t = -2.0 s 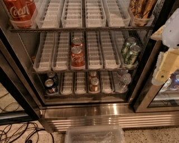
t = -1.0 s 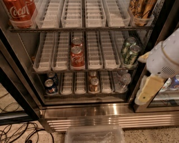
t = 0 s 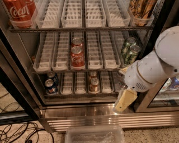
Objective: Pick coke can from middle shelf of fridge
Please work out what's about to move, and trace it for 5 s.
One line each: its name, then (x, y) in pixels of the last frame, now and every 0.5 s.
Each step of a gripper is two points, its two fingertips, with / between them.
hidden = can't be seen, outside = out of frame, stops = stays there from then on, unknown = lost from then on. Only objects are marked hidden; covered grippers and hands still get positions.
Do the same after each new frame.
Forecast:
robot gripper with yellow fingers: (115, 111)/(119, 71) (110, 111)/(117, 72) (99, 109)/(113, 72) (89, 105)/(107, 70) (83, 102)/(103, 68) (76, 103)/(99, 71) (68, 105)/(95, 73) (63, 98)/(95, 72) (61, 90)/(97, 70) (61, 84)/(99, 67) (60, 83)/(98, 66)

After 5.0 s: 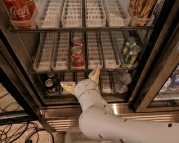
robot gripper with yellow fingers: (60, 83)/(98, 66) (62, 76)/(95, 64) (62, 71)/(91, 60) (61, 67)/(88, 57) (62, 65)/(87, 56) (65, 64)/(89, 55) (67, 61)/(88, 54) (68, 60)/(86, 54) (69, 59)/(85, 54) stops

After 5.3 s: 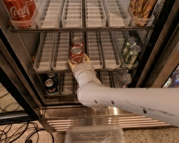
red Coca-Cola can: (77, 57) (76, 53) (76, 52) (77, 53) (79, 54) (79, 54) (74, 47) (75, 48) (76, 50) (77, 54) (78, 58)
robot gripper with yellow fingers: (69, 59)/(85, 54) (67, 56)/(84, 51) (67, 55)/(84, 50) (69, 56)/(85, 51) (70, 57)/(87, 52) (70, 57)/(87, 52) (65, 50)/(83, 42) (65, 52)/(84, 44) (66, 53)/(84, 46) (66, 57)/(86, 50) (67, 61)/(85, 52)

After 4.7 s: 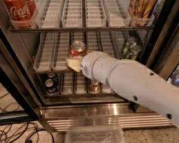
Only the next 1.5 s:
red Coca-Cola can: (77, 56) (80, 59) (86, 62) (90, 64)
robot gripper with yellow fingers: (66, 59)/(86, 51) (69, 62)/(86, 53) (76, 65)/(90, 55) (80, 68)/(94, 56)

